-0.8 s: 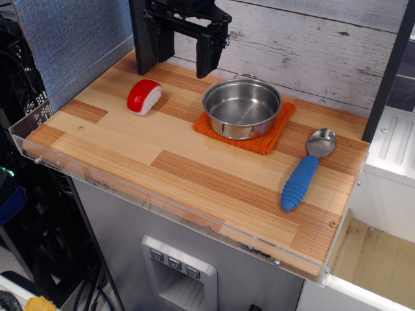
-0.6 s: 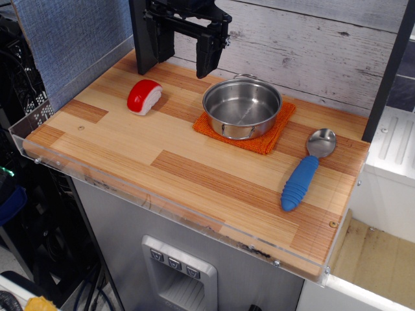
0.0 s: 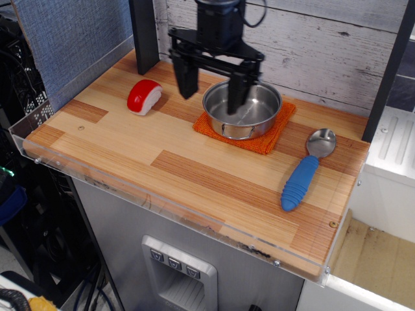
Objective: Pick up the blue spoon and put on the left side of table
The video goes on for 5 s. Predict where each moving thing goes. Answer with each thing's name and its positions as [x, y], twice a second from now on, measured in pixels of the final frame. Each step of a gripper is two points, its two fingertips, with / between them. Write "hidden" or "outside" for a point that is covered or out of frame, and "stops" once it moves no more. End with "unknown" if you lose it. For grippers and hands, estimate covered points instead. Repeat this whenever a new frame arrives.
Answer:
blue-handled spoon: [307, 168] [307, 168] [307, 168] [307, 168] [307, 168] [311, 169] [315, 170] [318, 171] [317, 160] [272, 137] [198, 114]
black robot gripper: [187, 98]/[233, 113] [225, 115]/[273, 134] [247, 131]/[294, 152] [269, 147]/[315, 170] [292, 163]/[336, 189] [297, 166]/[332, 188] [302, 170]/[328, 187] [305, 172]/[325, 187] [304, 161]/[324, 175] [263, 136]/[282, 149] [187, 115]/[205, 125]

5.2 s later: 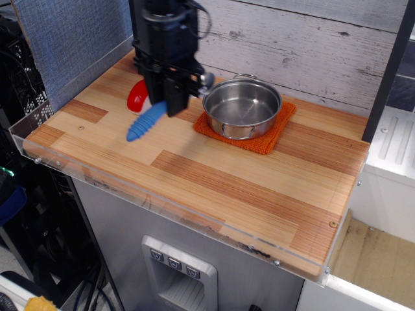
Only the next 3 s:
blue-handled spoon: [168, 105] [142, 106] [116, 106] [90, 107] [93, 106] [96, 110] [96, 110]
black robot gripper: [156, 108]/[173, 116] [131, 108]/[147, 116] [105, 108]/[121, 116] [79, 108]/[95, 115] [82, 107]/[98, 115] [82, 111]/[100, 119] [73, 110]/[100, 122]

